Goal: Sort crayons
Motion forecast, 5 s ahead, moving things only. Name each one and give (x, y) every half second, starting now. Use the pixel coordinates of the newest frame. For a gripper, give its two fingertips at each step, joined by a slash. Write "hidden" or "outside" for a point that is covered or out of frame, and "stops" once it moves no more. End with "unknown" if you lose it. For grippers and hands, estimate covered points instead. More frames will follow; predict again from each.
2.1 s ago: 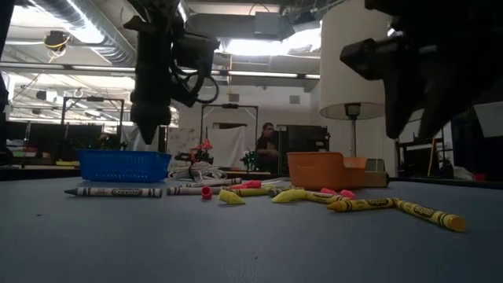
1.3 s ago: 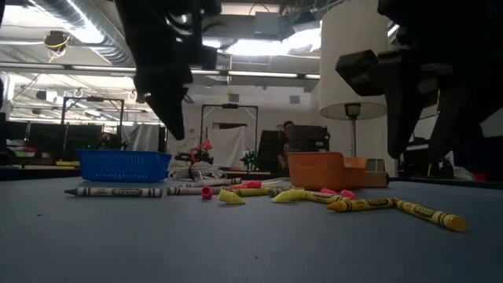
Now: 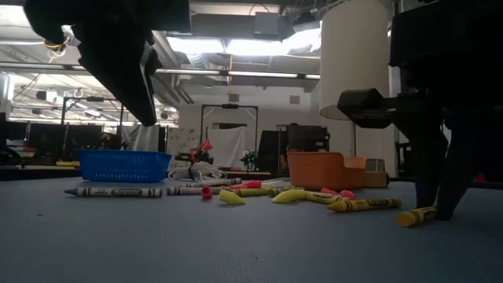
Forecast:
yellow crayon: (420, 215) (366, 178) (292, 131) (268, 110) (256, 97) (257, 95) (256, 95) (196, 89) (121, 80) hidden hidden
robot's left gripper: (154, 124)/(151, 123) (160, 118)/(156, 116) (189, 104)/(187, 95) (224, 93)/(229, 82) (229, 94)/(235, 83) (231, 91)/(233, 87) (230, 91)/(231, 90) (223, 95)/(224, 94) (134, 106)/(134, 105) outside outside
robot's right gripper: (428, 223)/(424, 222) (376, 185)/(375, 184) (303, 132)/(302, 130) (259, 106)/(258, 104) (248, 93)/(247, 91) (246, 91)/(246, 90) (246, 92)/(246, 90) (245, 94)/(244, 91) (250, 102)/(244, 88) (260, 113)/(251, 99) (302, 148)/(286, 132)

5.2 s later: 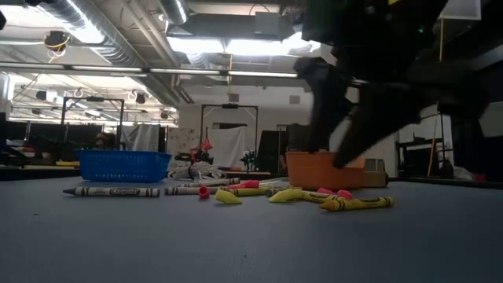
yellow crayon: (357, 204) (357, 204) (357, 204) (365, 206) (315, 154) (228, 66) (201, 41) (193, 26) (194, 26) (195, 24) (164, 30)
robot's left gripper: outside outside (60, 31)/(54, 16) outside (162, 15)/(158, 4) (193, 26)/(192, 16) (205, 35)/(205, 26) (200, 40)/(200, 32) (200, 39)/(200, 35) (199, 37)/(199, 36) (193, 35)/(193, 35)
robot's right gripper: (335, 166)/(311, 152) (388, 192)/(352, 181) (410, 214)/(379, 205) (398, 211)/(396, 210) (347, 165)/(346, 165) (255, 83)/(254, 83) (234, 66)/(234, 66) (221, 48)/(221, 48) (222, 49)/(221, 49) stops

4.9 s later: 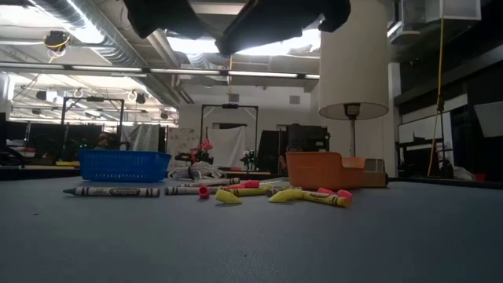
yellow crayon: (196, 23) (35, 57) hidden hidden hidden hidden hidden hidden hidden hidden hidden
gray crayon: (112, 192) (112, 192) (112, 192) (112, 192) (112, 192) (112, 192) (112, 192) (114, 192) (116, 191) (122, 183) (164, 149)
robot's left gripper: (200, 35)/(200, 34) (1, 67)/outside outside outside (38, 99)/(23, 95) (123, 94)/(120, 92) (118, 161)/(116, 160) (98, 187)/(95, 186) (95, 197)/(91, 197) (99, 194)/(98, 194) (162, 140)/(162, 140)
robot's right gripper: (220, 50)/(219, 46) (247, 80)/(241, 74) (251, 84)/(245, 78) (251, 84)/(245, 78) (251, 84)/(245, 78) (262, 91)/(254, 85) (322, 87)/(311, 83) (352, 94)/(341, 91) (340, 103)/(333, 102) (364, 162)/(360, 159) (372, 171)/(368, 167)

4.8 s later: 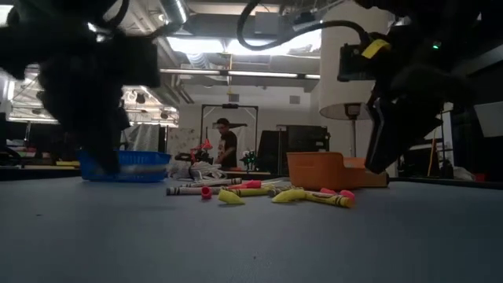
gray crayon: (130, 170) (215, 119) (286, 86) (301, 119) (321, 123) hidden hidden hidden hidden hidden hidden
robot's left gripper: (118, 170)/(118, 170) (238, 100)/(238, 100) (282, 93)/(282, 93) (300, 125)/(300, 125) (316, 132)/(317, 132) (311, 136)/(318, 132) (288, 116)/(294, 114) (246, 155)/(251, 154) (237, 186)/(243, 187) (238, 189)/(238, 190) (233, 160)/(233, 160)
robot's right gripper: (372, 171)/(368, 167) (372, 171)/(368, 167) (371, 171)/(368, 167) (371, 171)/(367, 167) (368, 169)/(365, 166) (368, 169)/(365, 166) (368, 169)/(364, 166) (365, 168)/(362, 165) (363, 167)/(360, 164) (358, 165)/(356, 162) (337, 152)/(337, 153)

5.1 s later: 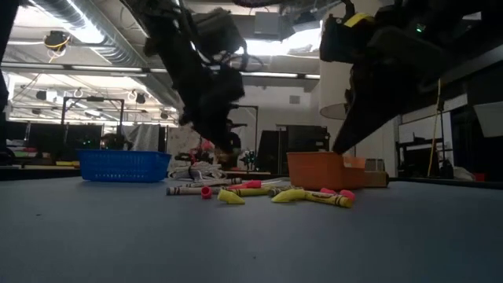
yellow crayon: (226, 155) (168, 138) (127, 133) (112, 146) hidden hidden hidden hidden hidden hidden hidden
gray crayon: (285, 191) (285, 191) (285, 191) (285, 191) (285, 191) (285, 191) (285, 191) (285, 191) (290, 191) (293, 191) (295, 182)
robot's left gripper: (228, 150)/(228, 150) (169, 127)/(169, 127) (130, 130)/(130, 131) (117, 142)/(118, 144) (124, 144)/(126, 147) (127, 145)/(128, 147) stops
robot's right gripper: (335, 150)/(334, 151) (311, 133)/(310, 133) (272, 107)/(274, 108) (281, 133)/(277, 132) (289, 142)/(282, 140) (294, 173)/(284, 166) (296, 185)/(284, 176) (302, 202)/(289, 193) (310, 207)/(300, 201) (307, 206)/(306, 205) (288, 180)/(287, 179)

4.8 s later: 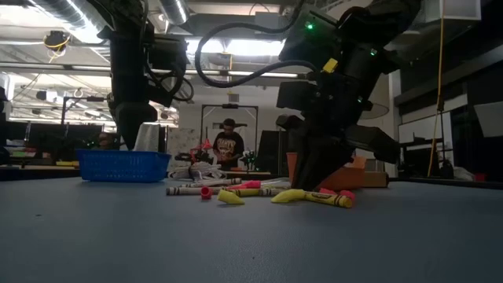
gray crayon: (292, 191) (298, 168) (304, 146) (312, 134) (319, 137) hidden hidden hidden hidden hidden hidden
robot's left gripper: (130, 145)/(132, 147) (130, 145)/(132, 147) (130, 145)/(132, 147) (130, 145)/(132, 147) (159, 125)/(161, 126) (193, 114)/(197, 113) (215, 128)/(218, 127) (213, 157)/(220, 157) (206, 180)/(215, 182) (207, 183)/(215, 185) (213, 183)/(215, 183)
robot's right gripper: (300, 197)/(298, 196) (285, 148)/(284, 148) (306, 130)/(305, 129) (330, 125)/(328, 124) (336, 134)/(332, 132) (344, 135)/(337, 131) (358, 122)/(352, 118) (389, 132)/(381, 128) (393, 134)/(383, 129) (363, 116)/(353, 114) (333, 86)/(324, 89)

